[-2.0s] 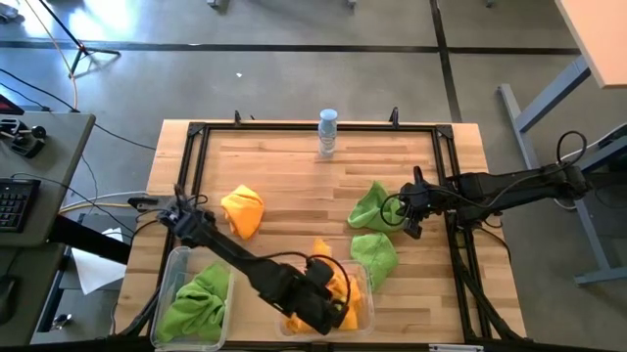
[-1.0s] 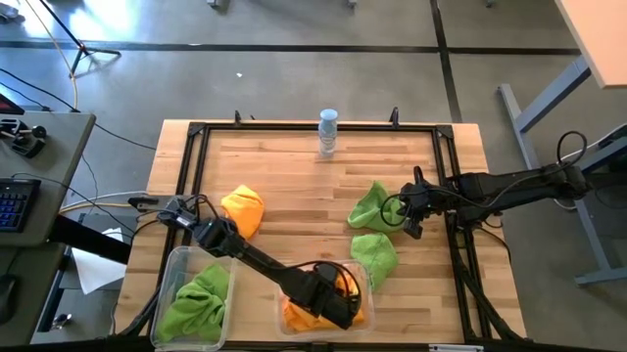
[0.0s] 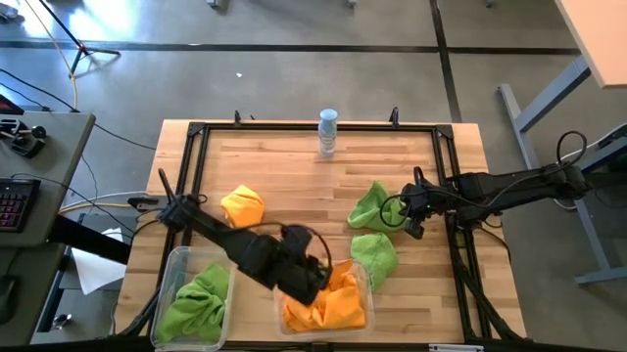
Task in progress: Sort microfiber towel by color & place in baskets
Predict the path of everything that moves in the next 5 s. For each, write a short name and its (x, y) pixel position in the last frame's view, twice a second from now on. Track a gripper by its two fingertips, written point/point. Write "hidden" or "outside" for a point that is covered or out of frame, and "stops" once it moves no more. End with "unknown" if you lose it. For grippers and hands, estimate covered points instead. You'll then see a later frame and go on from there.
green microfiber towel: (383, 209) (383, 209) (383, 209) (383, 209) (383, 209) (380, 204) (364, 179) (340, 174) (323, 177) (320, 178) (318, 179)
robot's left gripper: (306, 257)/(315, 261) (301, 222)/(309, 227) (294, 196)/(301, 202) (272, 189)/(277, 195) (269, 186)/(272, 193) (277, 179)/(279, 185) (285, 177)/(287, 185) (294, 160)/(297, 172) (320, 168)/(322, 182) stops
robot's right gripper: (399, 214)/(399, 214) (397, 214)/(397, 214) (391, 210)/(391, 209) (384, 213)/(387, 203) (386, 218)/(391, 209) (381, 207)/(382, 206) (366, 178)/(366, 178) (344, 179)/(344, 178) (321, 183)/(321, 183) (315, 177)/(315, 177) (311, 174)/(311, 174)

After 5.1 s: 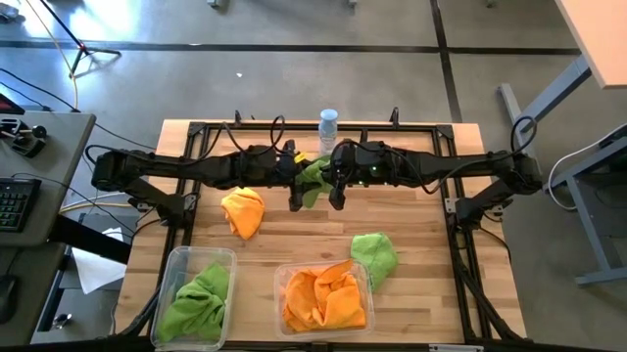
green microfiber towel: (317, 179) (313, 181) (303, 183) (271, 178) (246, 200) (208, 269) (194, 305) stops
robot's left gripper: (322, 170)/(324, 184) (321, 179)/(322, 184) (311, 180)/(311, 181) (283, 173)/(284, 174) (259, 186)/(259, 187) (227, 248)/(228, 249) (210, 283)/(211, 283) (202, 290)/(203, 291) (209, 299)/(209, 301) (211, 298)/(211, 302) (204, 296)/(204, 309)
robot's right gripper: (311, 175)/(311, 175) (312, 176)/(312, 175) (319, 178)/(321, 172) (362, 181)/(366, 175) (388, 207)/(389, 206) (399, 214)/(399, 214) (399, 213)/(399, 213) (396, 213)/(396, 213) (393, 208)/(393, 208) (388, 202)/(388, 202) (387, 205)/(387, 205)

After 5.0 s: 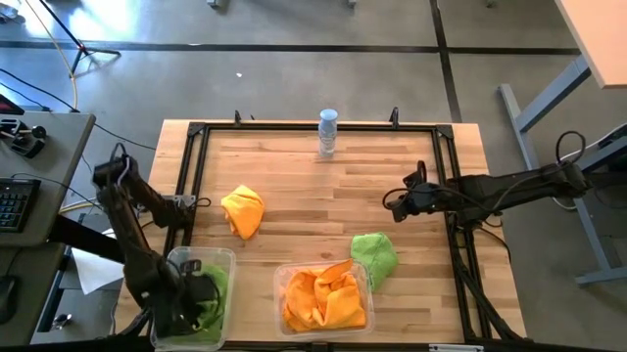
orange microfiber towel: (243, 211) (243, 211) (243, 211) (243, 211) (243, 211) (243, 211) (243, 211) (243, 211) (243, 211) (250, 211) (259, 210)
robot's left gripper: (205, 296)/(204, 308) (197, 293)/(198, 303) (204, 292)/(207, 301) (199, 274)/(204, 289) (188, 277)/(194, 295) (183, 269)/(191, 286) (212, 242)/(224, 257) (240, 208)/(256, 217) (239, 197)/(255, 203) (238, 204)/(253, 208) (259, 206)/(260, 206)

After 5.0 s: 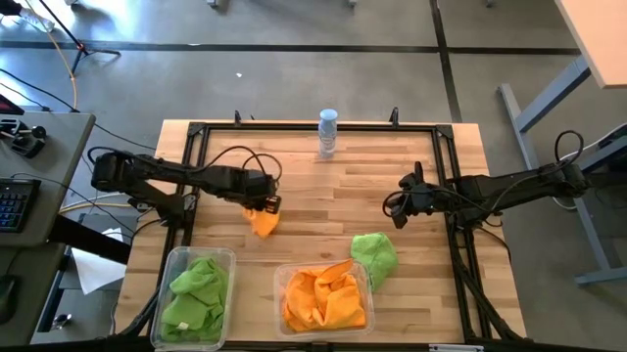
orange microfiber towel: (260, 210) (283, 202) (319, 195) (328, 184) (336, 173) (340, 178) (343, 183) (365, 188) (387, 194) (358, 233) (336, 264)
robot's left gripper: (262, 205)/(263, 205) (285, 193)/(285, 193) (323, 188)/(323, 188) (333, 168)/(333, 168) (336, 164)/(336, 164) (343, 170)/(343, 170) (346, 176)/(348, 178) (339, 180)/(346, 189) (313, 191)/(318, 200) (289, 208)/(292, 217) (265, 212)/(267, 221)
robot's right gripper: (385, 204)/(385, 204) (375, 208)/(375, 208) (379, 205)/(379, 205) (365, 199)/(368, 191) (335, 189)/(343, 171) (331, 187)/(336, 169) (332, 188)/(333, 186) (348, 186)/(348, 186) (384, 197)/(384, 197) (361, 231)/(361, 231) (324, 275)/(325, 275)

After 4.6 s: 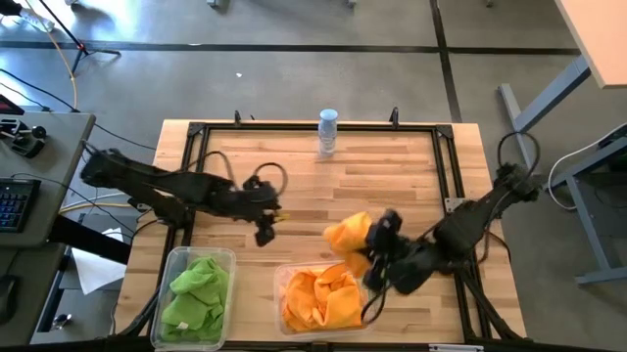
orange microfiber towel: (352, 241) (332, 270) (318, 290) (315, 294) stops
robot's left gripper: (282, 209)/(285, 218) (265, 214)/(266, 223) (264, 218)/(265, 227) (263, 218)/(265, 227) (264, 218)/(265, 227) (264, 218)/(265, 227) (263, 219)/(265, 228) (263, 219)/(264, 228) (263, 222)/(264, 231) (268, 218)/(269, 227) (272, 204)/(274, 211)
robot's right gripper: (353, 243)/(353, 243) (321, 283)/(321, 283) (321, 301)/(321, 301) (318, 300)/(319, 300) (314, 299)/(320, 297) (314, 300)/(326, 294) (328, 297)/(341, 290) (352, 290)/(366, 284) (372, 306)/(379, 298) (416, 291)/(416, 290) (414, 255)/(414, 254)

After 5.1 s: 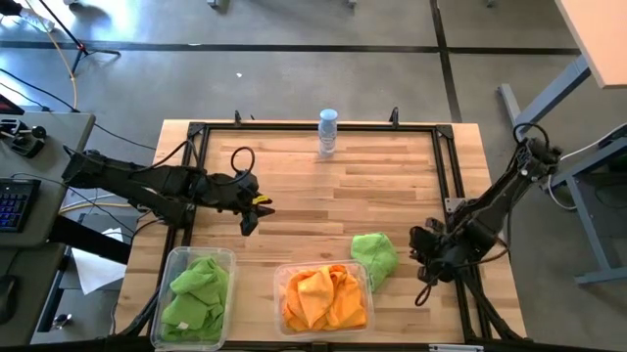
green microfiber towel: (373, 258) (373, 258) (375, 255) (377, 251) (362, 214) (346, 177) (312, 179) (299, 181) stops
robot's left gripper: (272, 203)/(274, 211) (272, 201)/(274, 209) (272, 198)/(275, 206) (272, 194)/(275, 201) (272, 181)/(276, 188) (277, 171)/(281, 178) (279, 169)/(284, 180) (281, 167)/(286, 179) (298, 175)/(300, 190) (308, 180)/(309, 195) (303, 178)/(305, 192)
robot's right gripper: (411, 257)/(411, 254) (390, 261)/(389, 246) (386, 271)/(386, 256) (391, 258)/(391, 257) (388, 220)/(388, 220) (369, 177)/(369, 177) (321, 188)/(322, 187) (311, 181)/(311, 180) (310, 184)/(310, 184) (310, 187)/(310, 186) (300, 188)/(300, 188)

